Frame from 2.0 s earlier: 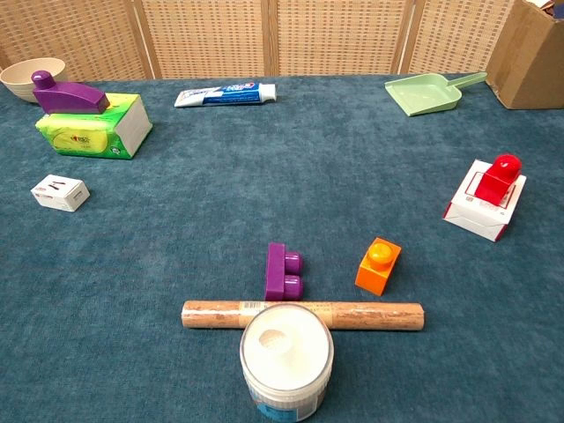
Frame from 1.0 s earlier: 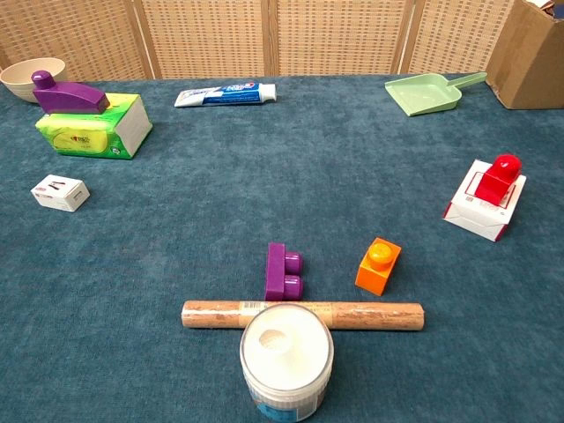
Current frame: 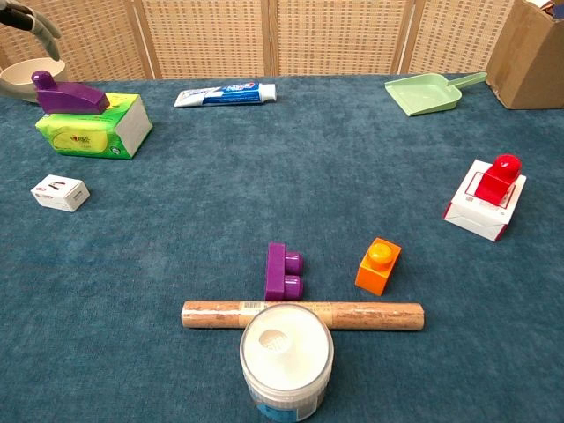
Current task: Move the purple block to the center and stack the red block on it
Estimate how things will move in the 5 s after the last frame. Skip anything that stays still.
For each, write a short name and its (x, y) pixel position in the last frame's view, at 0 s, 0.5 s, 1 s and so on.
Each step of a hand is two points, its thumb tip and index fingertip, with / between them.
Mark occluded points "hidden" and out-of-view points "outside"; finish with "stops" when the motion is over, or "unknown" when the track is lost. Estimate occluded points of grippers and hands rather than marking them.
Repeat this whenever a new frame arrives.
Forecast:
purple sloped block: (70, 96) (70, 96) (70, 96) (69, 97) (75, 91) (113, 86) (201, 117) (279, 157) (318, 176) (348, 189) (358, 194)
left robot hand: (35, 99)/(57, 59) (54, 101)/(76, 63) (59, 107)/(78, 72) (59, 113)/(75, 82) (65, 107)/(80, 77) (104, 104)/(123, 71) (185, 131)/(213, 104) (262, 167)/(288, 143) (300, 183)/(327, 161) (329, 194)/(361, 175) (335, 186)/(381, 163)

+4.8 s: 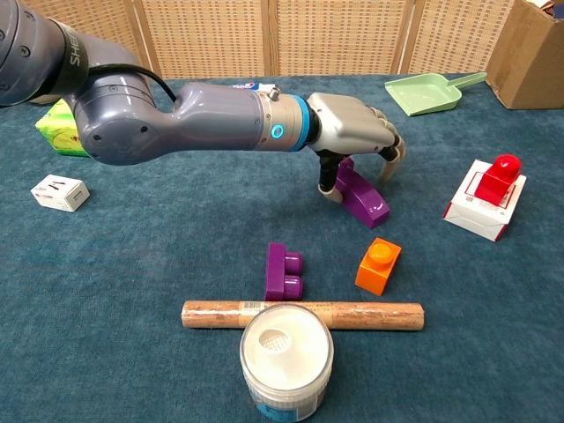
red block: (498, 180) (498, 180) (498, 180) (498, 180) (498, 180) (498, 180) (498, 180) (498, 180) (498, 180) (498, 180) (508, 188)
left robot hand: (341, 199)/(381, 182) (327, 166)/(382, 135) (185, 93)/(244, 45) outside outside outside outside outside outside outside outside
right robot hand: outside outside outside (562, 141)/(554, 97) (502, 162)/(480, 122) (484, 177)/(461, 136) (492, 188)/(469, 149) (502, 197)/(474, 158) (509, 196)/(476, 164) (517, 197)/(482, 169) (520, 202)/(494, 178)

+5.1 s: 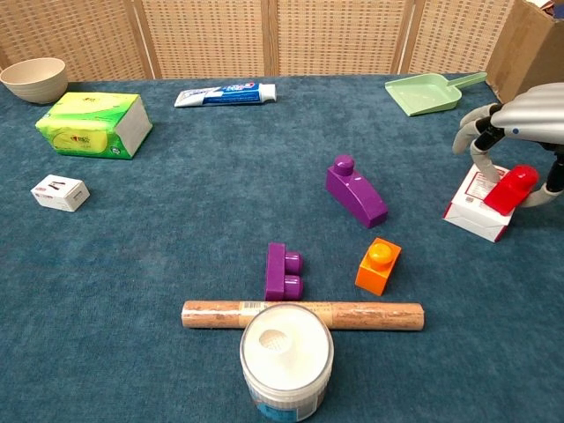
red block: (511, 189) (505, 178) (486, 143) (436, 139) (392, 136) (366, 132) (361, 140) (359, 145) (354, 146) (353, 147) (357, 152)
right robot hand: (521, 204)/(496, 180) (515, 193)/(490, 168) (494, 160)/(471, 133) (448, 155)/(424, 131) (405, 151)/(381, 128) (378, 147)/(355, 124) (372, 154)/(350, 132) (371, 159)/(348, 138) (366, 159)/(344, 139) (365, 160)/(343, 140) (369, 164)/(347, 145)

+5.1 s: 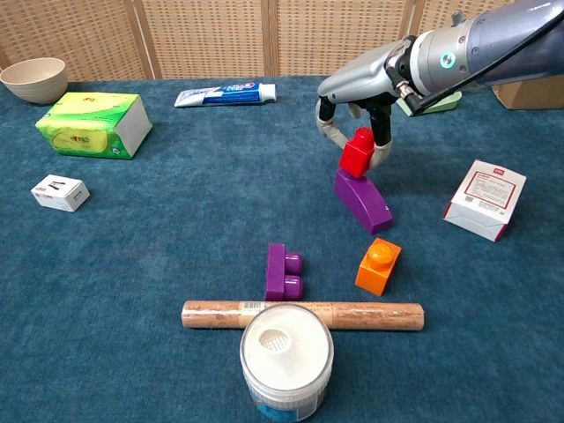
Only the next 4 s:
right robot hand: (370, 165)/(347, 145) (375, 169)/(352, 150) (377, 172)/(353, 153) (380, 167)/(353, 149) (398, 148)/(368, 128) (435, 107)/(404, 85) (507, 58)/(481, 25) outside outside

